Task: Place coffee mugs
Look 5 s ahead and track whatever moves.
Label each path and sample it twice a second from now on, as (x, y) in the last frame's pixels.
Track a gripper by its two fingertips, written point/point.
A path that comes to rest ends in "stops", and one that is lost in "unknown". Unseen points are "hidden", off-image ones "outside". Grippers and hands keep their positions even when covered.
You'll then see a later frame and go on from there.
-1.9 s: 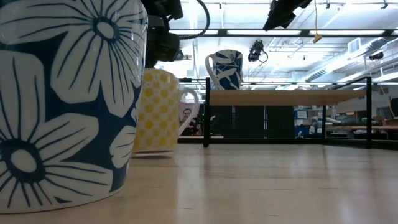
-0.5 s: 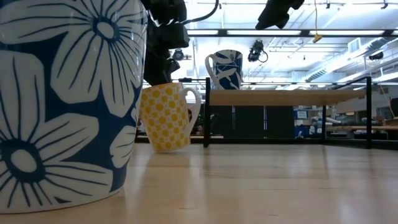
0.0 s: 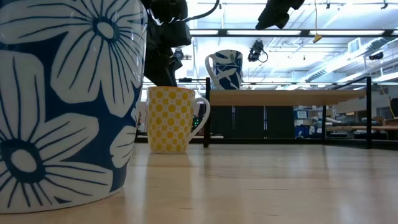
yellow polka-dot mug: (173, 119) (172, 119) (172, 119) (172, 119) (172, 119) (172, 119) (172, 119) (172, 119) (174, 118) (195, 118) (239, 45)
robot's left gripper: (179, 95)/(177, 95) (184, 93)/(180, 93) (183, 62)/(179, 60) (126, 42)/(122, 37) (99, 65)/(94, 60) (104, 63)/(99, 58) (105, 63)/(100, 58) (105, 62)/(101, 57) (108, 61)/(103, 56) stops
robot's right gripper: (260, 22)/(257, 29) (260, 22)/(257, 29) (244, 7)/(244, 17) outside/(207, 9) (179, 33)/(183, 40) (172, 72)/(177, 76) (174, 83)/(179, 85) (176, 103)/(181, 104) (176, 111)/(179, 111) (195, 107)/(196, 108) (240, 50)/(241, 51)

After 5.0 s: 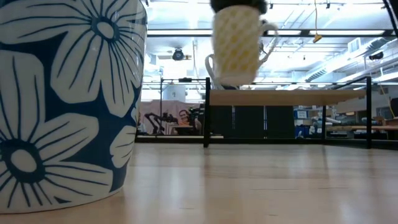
yellow polka-dot mug: (239, 45) (273, 17) (268, 44) (262, 71) (255, 80) (253, 81) stops
robot's right gripper: (240, 50)/(241, 51) (276, 25)/(278, 26) (283, 40)/(285, 41) (268, 68)/(270, 69) (259, 81)/(261, 81) (257, 80)/(259, 81) (257, 80)/(259, 81) (256, 80)/(259, 81) (252, 79)/(257, 80) stops

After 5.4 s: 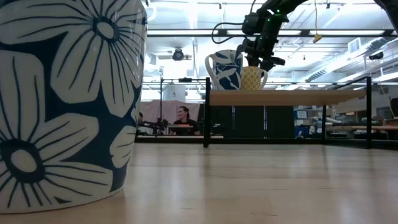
robot's left gripper: (113, 58)/(109, 53) (115, 56)/(111, 51) (124, 48)/(122, 42) (145, 24)/(142, 14) outside outside outside (149, 16)/outside (141, 30)/(129, 6) (122, 65)/(108, 46) (126, 64)/(112, 45)
robot's right gripper: (250, 78)/(257, 81) (255, 59)/(262, 62) (259, 24)/(266, 30) (257, 9)/(262, 15) (267, 19)/(272, 24) (267, 18)/(270, 26) outside/(263, 1) outside stops

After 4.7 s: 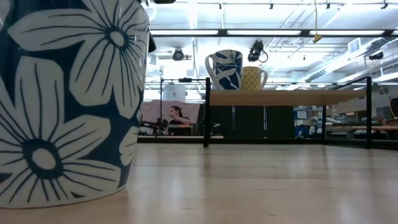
blue mug with white flowers: (60, 94) (60, 94) (58, 93) (99, 92) (181, 115) (187, 119) (192, 120) stops
robot's left gripper: (124, 64)/(110, 45) (127, 65)/(113, 48) (124, 59)/(122, 57) (147, 67)/(147, 67) (191, 93)/(191, 93) (195, 99)/(195, 99) (197, 98)/(197, 98) (199, 97)/(198, 96) (206, 93)/(206, 91) (195, 50)/(194, 45) (146, 14)/(142, 5)

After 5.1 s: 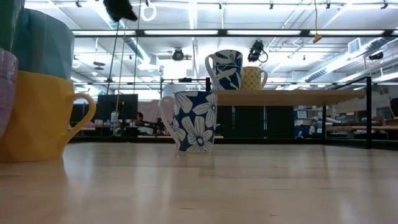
blue mug with white flowers: (193, 121) (193, 121) (193, 121) (193, 121) (193, 121) (194, 121) (201, 121) (207, 121) (215, 108) (245, 61) (263, 44)
robot's left gripper: (137, 18)/(133, 9) (130, 39)/(126, 30) stops
robot's right gripper: outside outside (197, 42)/(198, 49) (195, 80)/(196, 83) (196, 84)/(197, 87) (200, 98)/(201, 100) (203, 105)/(204, 106) (203, 106)/(203, 106) (213, 98)/(213, 98) (259, 41)/(256, 42) (277, 32)/(274, 33)

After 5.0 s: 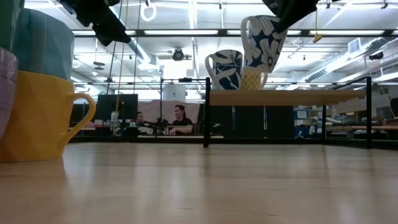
blue mug with white flowers: (263, 44) (262, 54) (260, 65) (259, 73) (261, 72) (260, 72) (257, 73) (257, 73) (257, 73) (257, 73) (254, 75)
robot's right gripper: (277, 32)/(274, 33) (276, 45)/(274, 45) (271, 55)/(269, 54) (269, 65)/(267, 65) (271, 63)/(269, 63) (271, 63)/(268, 63) (267, 62)/(264, 62) (267, 62)/(264, 62) (268, 62)/(263, 61) (269, 62)/(261, 61) (267, 64)/(259, 60)

